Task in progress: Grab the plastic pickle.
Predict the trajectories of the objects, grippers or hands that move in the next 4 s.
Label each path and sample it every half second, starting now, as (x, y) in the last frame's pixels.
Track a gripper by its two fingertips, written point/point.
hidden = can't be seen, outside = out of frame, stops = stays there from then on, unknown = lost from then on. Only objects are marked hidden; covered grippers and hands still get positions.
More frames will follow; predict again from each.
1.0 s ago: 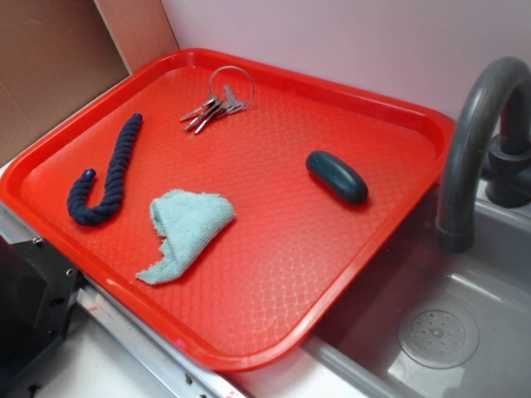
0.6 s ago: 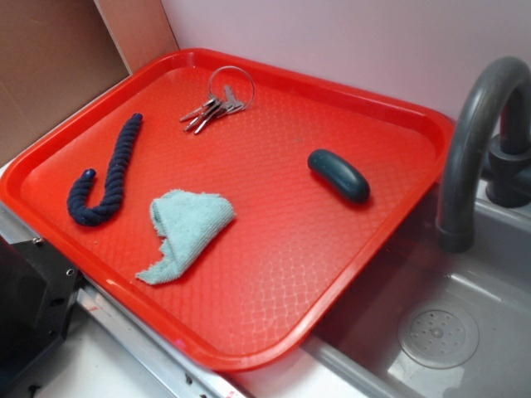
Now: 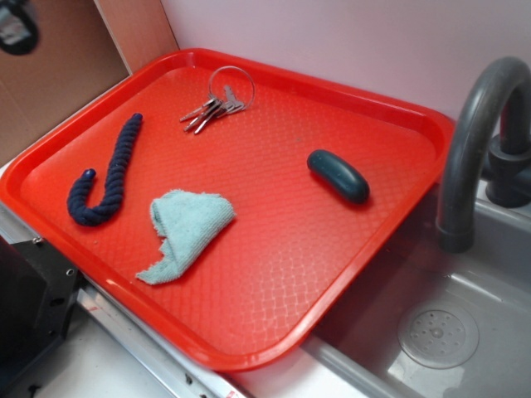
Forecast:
dark green plastic pickle: (339, 176) (339, 176) (339, 176) (339, 176) (339, 176) (340, 175) (345, 173) (303, 123) (207, 32)
robot's right gripper: outside/(49, 28) (197, 0)/(173, 49) (298, 47)/(248, 89) (347, 96)/(293, 131) (365, 145)/(310, 176) (370, 163)/(315, 193) (364, 171)/(328, 191) (321, 138)/(297, 166) (210, 22)/(207, 50)

